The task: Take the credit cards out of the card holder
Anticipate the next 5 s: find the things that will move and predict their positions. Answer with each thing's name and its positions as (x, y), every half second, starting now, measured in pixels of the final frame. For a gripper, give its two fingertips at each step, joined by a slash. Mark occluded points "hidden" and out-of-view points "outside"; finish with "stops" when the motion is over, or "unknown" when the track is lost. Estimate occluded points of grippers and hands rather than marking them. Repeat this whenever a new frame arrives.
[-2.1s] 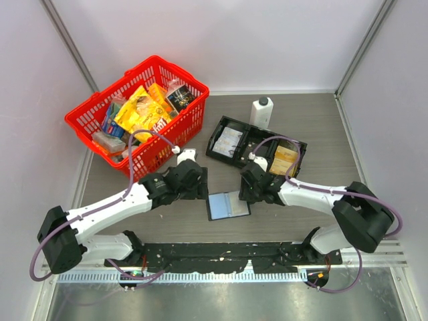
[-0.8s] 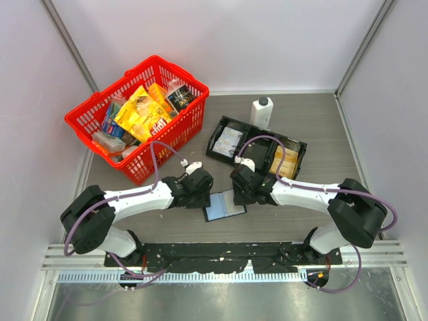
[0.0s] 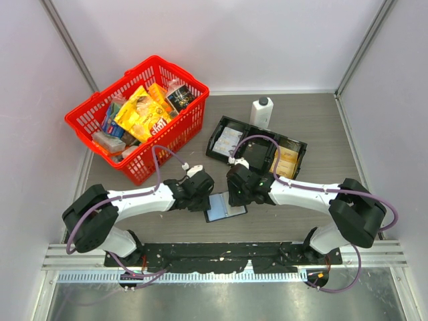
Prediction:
gold credit card: (234, 204) (234, 204) (234, 204) (234, 204) (233, 204) (229, 202) (224, 203) (219, 205) stops
robot's right gripper: (230, 203)/(234, 202) (232, 202)/(241, 200) (231, 202)/(240, 200) (232, 202)/(241, 201) (230, 203)/(239, 201) (231, 203)/(236, 202) (218, 201)/(224, 200) (215, 206)/(221, 204) (221, 204)/(228, 202) (222, 198)/(227, 198) (223, 205)/(226, 205)

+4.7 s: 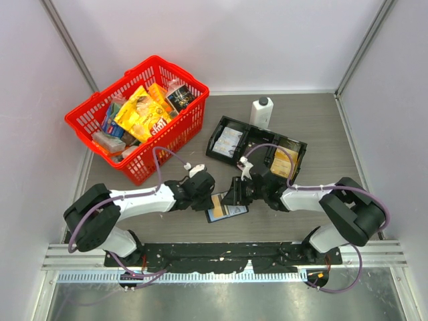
robot's right gripper: (222, 202)/(226, 202) (224, 205)/(226, 205) (225, 205)/(226, 205) (230, 204)/(230, 204) stops

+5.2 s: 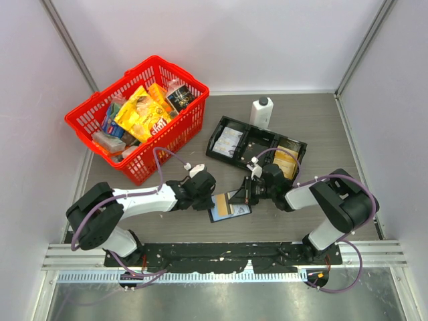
gold credit card: (225, 204) (226, 204) (227, 204) (228, 204) (229, 204) (231, 203) (242, 196) (251, 179) (249, 179) (248, 179) (242, 174)
robot's left gripper: (213, 206)/(213, 206) (213, 206)/(214, 205) (219, 202)/(221, 202) (220, 204)/(220, 204) (220, 204)/(220, 204) (220, 204)/(220, 204) (218, 204)/(218, 204) (202, 188)/(219, 191) (224, 180)/(240, 198) (242, 182)/(250, 193) (247, 183)/(247, 183)
robot's right gripper: (230, 202)/(230, 202) (232, 202)/(232, 202) (232, 202)/(232, 202) (233, 202)/(233, 202) (235, 201)/(236, 201) (234, 201)/(234, 201) (248, 194)/(248, 194) (256, 176)/(256, 176) (255, 176)/(255, 176) (253, 177)/(253, 177) (253, 172)/(256, 175)

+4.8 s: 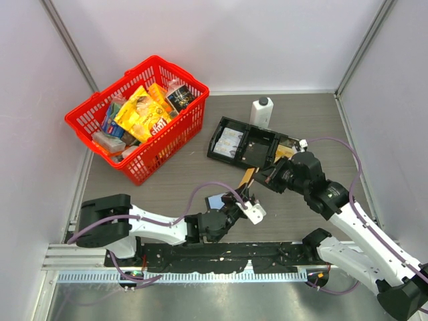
gold credit card: (248, 179) (234, 167) (225, 165) (226, 171) (231, 168) (263, 160) (284, 156) (284, 158) stops
robot's left gripper: (248, 184)/(248, 184) (235, 172)/(235, 172) (218, 165)/(218, 165) (218, 172)/(218, 172) (213, 166)/(218, 171) (177, 152)/(198, 156) (166, 164)/(189, 167) (167, 165)/(190, 169) (173, 170)/(195, 173) (193, 191)/(212, 192) (197, 200)/(215, 198)
robot's right gripper: (253, 177)/(253, 177) (253, 159)/(262, 161) (235, 171)/(245, 163) (231, 172)/(236, 163) (235, 167)/(235, 167) (261, 159)/(261, 159) (295, 159)/(295, 159) (283, 158)/(283, 158) (289, 156)/(297, 160) (246, 175)/(255, 175) (238, 196)/(246, 195)

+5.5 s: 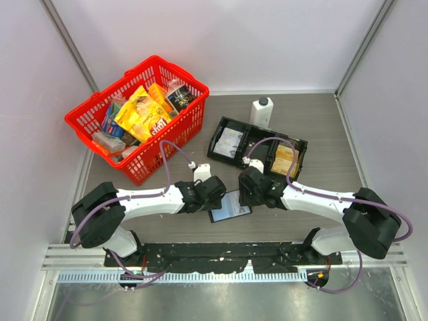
silver credit card: (239, 203) (239, 203) (239, 203) (236, 202) (228, 206) stops
robot's left gripper: (201, 203)/(217, 202) (207, 205)/(218, 204) (209, 205)/(217, 204) (209, 206)/(217, 205) (204, 209)/(212, 207) (209, 204)/(216, 202) (218, 202)/(221, 201) stops
robot's right gripper: (240, 201)/(248, 200) (240, 202)/(247, 201) (242, 203)/(245, 203) (237, 201)/(240, 201) (223, 204)/(227, 203) (232, 199)/(239, 199) (231, 199)/(236, 200) (230, 204)/(233, 205) stops

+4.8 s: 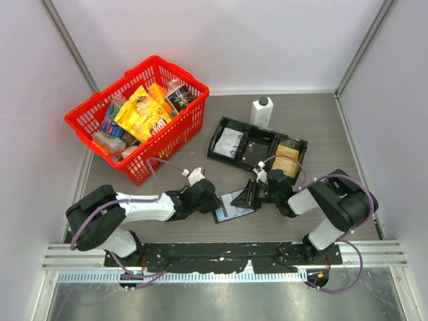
silver credit card: (228, 205) (230, 204) (238, 201) (243, 180) (238, 155) (230, 139) (230, 139) (229, 140) hidden (228, 142) (228, 142)
robot's left gripper: (219, 204)/(221, 204) (219, 204)/(221, 204) (220, 204)/(222, 203) (204, 202)/(218, 198) (170, 192)/(188, 184) (153, 199)/(172, 191) (150, 199)/(169, 191) (154, 200)/(174, 193) (173, 202)/(193, 197) (196, 202)/(213, 200) (204, 208)/(217, 207)
robot's right gripper: (231, 204)/(232, 204) (233, 202)/(233, 202) (242, 199)/(242, 199) (253, 178)/(253, 178) (233, 153)/(233, 153) (222, 145)/(222, 145) (224, 149)/(224, 146) (222, 152)/(226, 140) (228, 151)/(245, 142) (237, 188)/(249, 185) (236, 199)/(245, 197)

